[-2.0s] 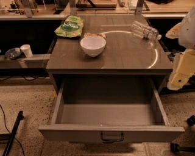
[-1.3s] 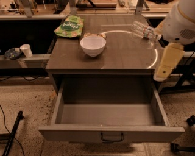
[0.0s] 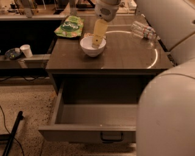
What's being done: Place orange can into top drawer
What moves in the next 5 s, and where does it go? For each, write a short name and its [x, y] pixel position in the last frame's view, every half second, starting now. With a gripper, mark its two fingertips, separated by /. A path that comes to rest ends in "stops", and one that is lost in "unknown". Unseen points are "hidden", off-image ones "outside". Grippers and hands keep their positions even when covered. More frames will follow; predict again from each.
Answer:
white bowl: [93, 46] [93, 46] [93, 46] [93, 46] [93, 46] [93, 46] [93, 46] [94, 46] [95, 46] [99, 47] [101, 48]
robot gripper with yellow fingers: [95, 47]/[102, 19] [85, 44]/[96, 19] [79, 44]/[93, 21] [74, 44]/[91, 23] [70, 44]/[89, 24] [71, 47]/[88, 27] [72, 50]/[87, 29] [77, 50]/[89, 31] [82, 48]/[91, 32] [86, 46]/[94, 32] [89, 44]/[96, 33]

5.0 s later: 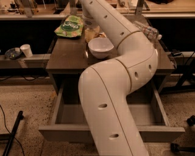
orange can: [97, 37] [98, 36] [97, 36] [93, 37] [89, 31] [84, 21] [85, 12] [86, 14] [97, 31] [98, 36] [101, 52]
robot gripper with yellow fingers: [89, 44]/[96, 33] [91, 43]/[97, 33] [91, 42]/[95, 33] [87, 42]/[91, 33] [84, 35]/[88, 26] [81, 25]/[84, 16] [82, 13]/[85, 7] [83, 14]/[87, 7] [95, 33]/[97, 22] [96, 37]/[98, 27] [98, 52]/[101, 43]

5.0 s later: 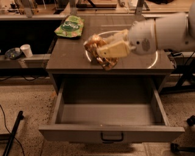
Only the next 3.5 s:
orange can: [101, 52] [107, 78] [109, 87] [108, 93] [108, 105] stops
robot gripper with yellow fingers: [98, 52]/[101, 43] [105, 79]/[108, 69] [108, 87]/[110, 78] [105, 94]/[108, 85] [104, 106]/[107, 98] [105, 106]/[106, 101] [105, 106]/[106, 101] [105, 105]/[107, 99]

